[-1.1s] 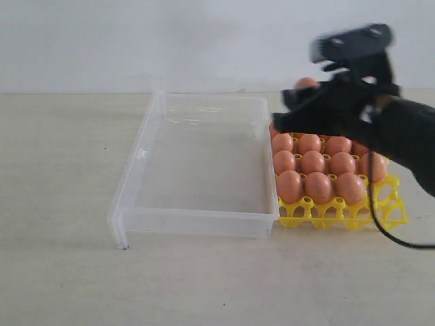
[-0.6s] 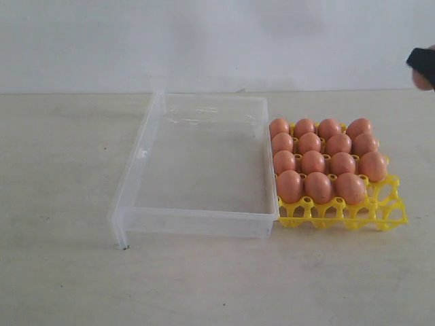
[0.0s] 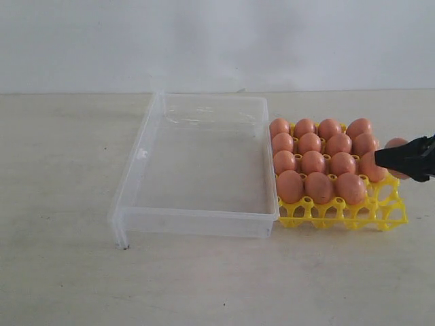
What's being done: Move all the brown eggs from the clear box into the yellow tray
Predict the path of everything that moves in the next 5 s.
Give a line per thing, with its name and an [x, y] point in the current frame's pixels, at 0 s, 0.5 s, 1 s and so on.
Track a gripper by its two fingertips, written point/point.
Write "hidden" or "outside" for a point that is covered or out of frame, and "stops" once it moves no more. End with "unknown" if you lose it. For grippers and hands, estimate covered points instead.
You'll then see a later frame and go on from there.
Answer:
brown egg: [399, 158] [387, 186] [387, 176] [385, 182] [382, 188] stops
robot's right gripper: [378, 156]/[398, 150] [368, 184]/[386, 181] [369, 172]/[387, 170] [365, 163]/[383, 161] [362, 162]/[384, 161] [362, 163]/[389, 165] [413, 63]/[413, 63] outside outside outside outside

